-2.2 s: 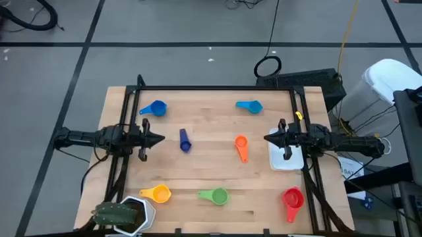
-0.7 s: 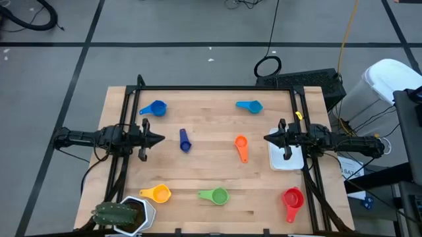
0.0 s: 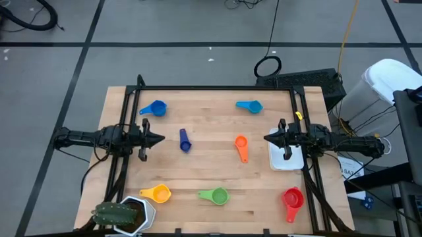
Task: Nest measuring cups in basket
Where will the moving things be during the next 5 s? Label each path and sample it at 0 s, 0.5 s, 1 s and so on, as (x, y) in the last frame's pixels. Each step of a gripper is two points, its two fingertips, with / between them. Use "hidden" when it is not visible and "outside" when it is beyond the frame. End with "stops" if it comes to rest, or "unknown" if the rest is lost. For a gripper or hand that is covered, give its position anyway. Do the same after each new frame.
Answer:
robot's left gripper: (165, 138)/(165, 138) (165, 138)/(165, 138) (165, 138)/(165, 138) (164, 135)/(164, 136) (153, 137)/(153, 138) (168, 135)/(168, 135) (191, 145)/(191, 146) (193, 143)/(193, 143) (193, 144)/(193, 144) (193, 149)/(193, 149) (193, 149)/(193, 150)
robot's right gripper: (263, 139)/(263, 139) (263, 139)/(263, 139) (266, 135)/(266, 135) (274, 128)/(274, 128) (278, 121)/(278, 121) (249, 122)/(249, 120) (249, 139)/(249, 137) (285, 171)/(284, 164) (289, 199)/(287, 191) (289, 197)/(287, 189) (290, 193)/(288, 185)

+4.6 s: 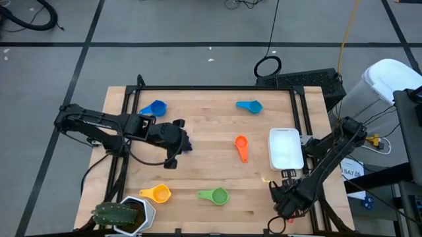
red measuring cup: (293, 203) (286, 200) (280, 196) (267, 191) (257, 187) (255, 188) (251, 188) (246, 186) (234, 176) (223, 166) (218, 160)
robot's right gripper: (290, 197)/(288, 189) (289, 194)/(287, 186) (274, 191)/(272, 184) (253, 185)/(250, 178) (245, 177)/(243, 170) (251, 178)/(248, 171) (253, 178)/(250, 171) (249, 174)/(249, 174) (232, 162)/(232, 162) (217, 154)/(217, 154) (213, 144)/(213, 144)

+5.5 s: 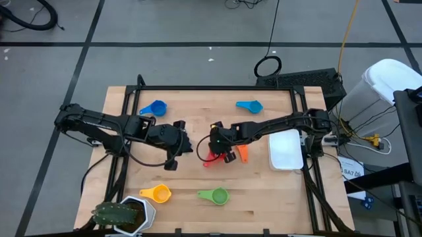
robot's left gripper: (193, 151)/(193, 151) (185, 139)/(185, 139) (168, 119)/(169, 121) (166, 121)/(169, 129) (158, 113)/(164, 121) (160, 113)/(165, 121) (159, 111)/(164, 119) (157, 114)/(162, 122) (157, 114)/(162, 122) (158, 113)/(162, 121) (161, 112)/(166, 119)
robot's right gripper: (214, 147)/(212, 141) (214, 139)/(212, 129) (227, 147)/(226, 137) (241, 158)/(239, 148) (246, 160)/(245, 150) (247, 159)/(247, 149) (248, 160)/(248, 151) stops

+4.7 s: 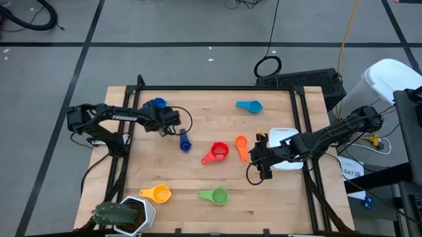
blue measuring cup: (155, 105) (155, 105) (154, 105) (154, 105) (154, 106) hidden hidden hidden (190, 118) (195, 123) (204, 132)
robot's left gripper: (157, 110)/(161, 118) (161, 109)/(166, 117) (159, 107)/(164, 115) (159, 106)/(164, 113) (160, 108)/(165, 115) (163, 114)/(164, 115) (165, 116)/(165, 117) (173, 122)/(173, 122) (191, 124)/(191, 124) (206, 128)/(206, 128) (212, 140)/(212, 140)

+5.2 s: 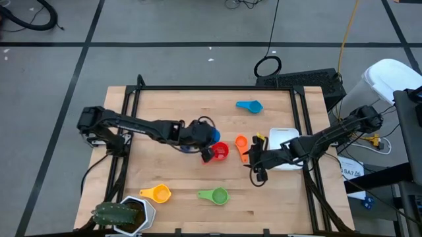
blue measuring cup: (208, 136) hidden hidden hidden (218, 151) stops
robot's left gripper: (215, 141)/(215, 141) (224, 149)/(224, 149) (222, 150)/(222, 150) (224, 151)/(225, 152) (221, 148)/(224, 155) (212, 140)/(215, 149) (202, 129)/(204, 134) (202, 140)/(203, 145) (206, 148)/(206, 152) (205, 151)/(205, 154) (205, 154)/(206, 157)
robot's right gripper: (243, 164)/(242, 154) (247, 163)/(246, 153) (253, 162)/(252, 152) (255, 163)/(254, 154) (255, 166)/(255, 156) stops

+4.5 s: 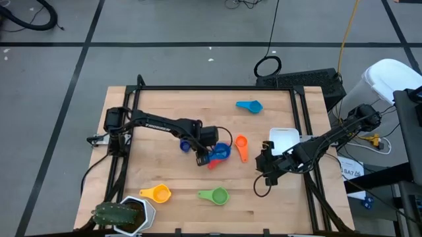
robot's left gripper: (205, 151)/(205, 154) (205, 154)/(206, 157) (207, 155)/(207, 159) (206, 154)/(206, 158) (200, 138)/(200, 142) (211, 123)/(212, 127) (199, 135)/(200, 140) (180, 159)/(180, 163) (170, 173)/(170, 177) (167, 186)/(166, 191) (167, 185)/(166, 190)
robot's right gripper: (255, 169)/(255, 159) (256, 169)/(255, 159) (256, 168)/(256, 159) (255, 156)/(256, 147) (252, 132)/(255, 123) (254, 124)/(256, 116) (255, 130)/(258, 122) (260, 146)/(261, 137) (261, 153)/(262, 144) stops

